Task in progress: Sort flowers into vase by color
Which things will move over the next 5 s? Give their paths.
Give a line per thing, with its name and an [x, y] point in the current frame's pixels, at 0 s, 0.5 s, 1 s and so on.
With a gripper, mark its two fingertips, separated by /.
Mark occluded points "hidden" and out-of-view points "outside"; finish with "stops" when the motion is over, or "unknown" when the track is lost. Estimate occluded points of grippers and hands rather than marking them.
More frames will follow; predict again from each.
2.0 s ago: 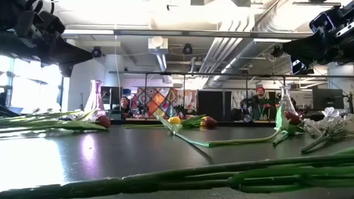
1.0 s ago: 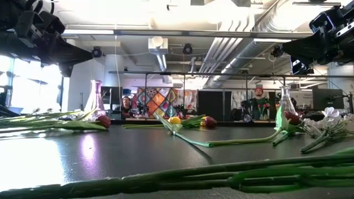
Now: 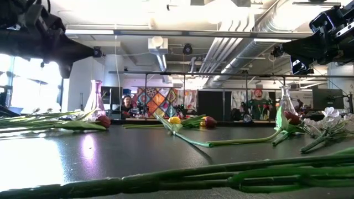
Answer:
left gripper: [95, 54]/[95, 51] [97, 52]/[97, 49] [98, 50]/[98, 48] [104, 36]/[104, 33] [139, 46]/[140, 40] [169, 81]/[174, 76] [171, 111]/[180, 109] [165, 121]/[175, 118] [160, 123]/[167, 121] [158, 125]/[164, 123] [155, 126]/[160, 125]
right gripper: [282, 46]/[282, 49] [282, 46]/[282, 49] [282, 46]/[282, 49] [274, 36]/[275, 39] [262, 33]/[263, 35] [246, 28]/[246, 30] [237, 57]/[239, 59] [234, 67]/[241, 73] [237, 73]/[245, 83] [233, 67]/[240, 77] [229, 62]/[235, 71]

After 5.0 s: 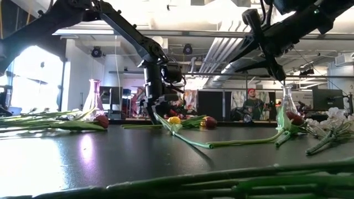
yellow tulip: [176, 123] [179, 118] [202, 67] [219, 37] [225, 35] [228, 37] [229, 36] [229, 36] [226, 36] [208, 34] [171, 32]
left gripper: [155, 126]/[160, 125] [159, 115]/[162, 114] [182, 72]/[184, 70] [201, 44]/[204, 42] [208, 36]/[210, 31] [209, 29]/[213, 19] [225, 7]/[226, 2] [229, 15]/[234, 6] [232, 14]/[233, 11] [210, 20]/[212, 19] [173, 14]/[175, 12]
right gripper: [229, 62]/[235, 71] [229, 62]/[232, 65] [220, 37]/[223, 50] [216, 28]/[219, 41] [218, 32]/[220, 40] [221, 37]/[222, 40] [221, 35]/[222, 38] [221, 35]/[222, 38] [222, 37]/[225, 41] [228, 46]/[234, 54] [225, 41]/[230, 50]

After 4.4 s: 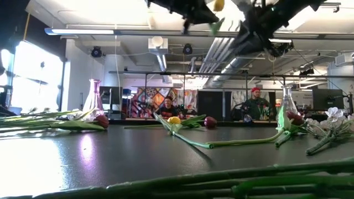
yellow tulip: [215, 34] [178, 32] [141, 30] [110, 29] [103, 31] [96, 32] [94, 50] [93, 64] [96, 67] [93, 66] [92, 65]
left gripper: [218, 22]/[220, 20] [181, 15]/[183, 14] [144, 9]/[146, 7] [112, 5]/[115, 3] [105, 11]/[107, 9] [98, 16]/[100, 14] [90, 28]/[98, 25] [87, 41]/[100, 36] [92, 24]/[105, 20] [100, 17]/[110, 7] [114, 18]/[123, 7]
right gripper: [229, 47]/[235, 55] [225, 42]/[231, 51] [222, 38]/[227, 47] [219, 34]/[224, 44] [219, 33]/[224, 44] [218, 32]/[224, 43] [221, 56]/[229, 66] [223, 76]/[232, 85] [219, 83]/[230, 91] [182, 102]/[195, 112] [168, 119]/[181, 125]

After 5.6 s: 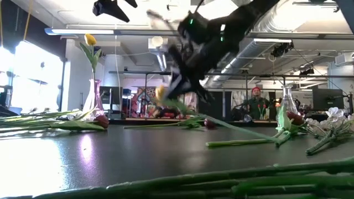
yellow tulip: [196, 114] [170, 23] [168, 7] [161, 5] [135, 2] [118, 8] [109, 25] [99, 26] [96, 27] [101, 31] [103, 32]
left gripper: [129, 22]/[137, 7] [140, 9]/[139, 0] [168, 4]/[166, 0] [163, 1]/[164, 0] outside outside [112, 18]/[114, 15] [101, 16]/[104, 13] [99, 17]/[102, 15] [103, 24]/[106, 22] [104, 25]/[107, 23]
right gripper: [164, 97]/[168, 99] [164, 6]/[166, 8] [168, 0]/[169, 0] [167, 0]/[169, 0] [182, 15]/[186, 22] [186, 22]/[192, 31] [186, 24]/[191, 33] [185, 28]/[191, 36] stops

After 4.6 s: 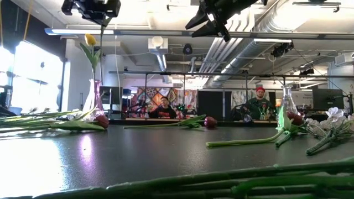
yellow tulip: [103, 32] [103, 32] [104, 32] [102, 32] [100, 33] [100, 52] [103, 68] stops
dark red tulip: [274, 132] [274, 132] [274, 132] [274, 132] [274, 132] [274, 132] [274, 132] [275, 131] [283, 128] [296, 126] [297, 126]
left gripper: [104, 25]/[107, 24] [104, 25]/[107, 23] [104, 24]/[107, 22] [104, 24]/[106, 22] [102, 24]/[105, 23] [102, 40]/[106, 38] [98, 49]/[108, 45] [105, 18]/[112, 15] [109, 12]/[115, 10] [110, 9]/[116, 5] [107, 7]/[112, 2]
right gripper: [185, 28]/[191, 36] [186, 29]/[192, 37] [186, 29]/[192, 37] [187, 31]/[193, 38] [189, 33]/[194, 40] [194, 39]/[200, 47] [223, 74]/[232, 80] [261, 100]/[274, 103] [277, 113]/[294, 117] [307, 91]/[327, 93] [278, 104]/[300, 108]

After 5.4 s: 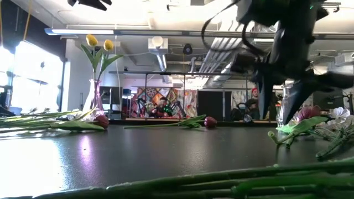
yellow tulip: [293, 134] [296, 134] [300, 134] [303, 134] [300, 133] [269, 115] [209, 59] [195, 22] [188, 7] stops
dark red tulip: [298, 126] [305, 126] [312, 126] [318, 125] [318, 126] [301, 127] [261, 128] [265, 128] stops
white blossom sprig: [338, 131] [341, 131] [343, 130] [345, 130] [343, 129] [322, 127] [279, 128] stops
left gripper: [106, 10]/[111, 4] [109, 11]/[114, 5] [111, 12]/[116, 6] [114, 13]/[119, 7] [117, 15]/[122, 9] [120, 16]/[125, 9] [135, 16]/[137, 7] [163, 10]/[162, 2] [184, 6]/[181, 0] [187, 0]/[185, 0] [184, 0]/[185, 0]
right gripper: [262, 120]/[284, 125] [268, 113]/[288, 116] [274, 105]/[293, 107] [280, 105]/[298, 105] [279, 126]/[297, 125] [247, 103]/[252, 103] [200, 47]/[204, 49] outside outside outside outside

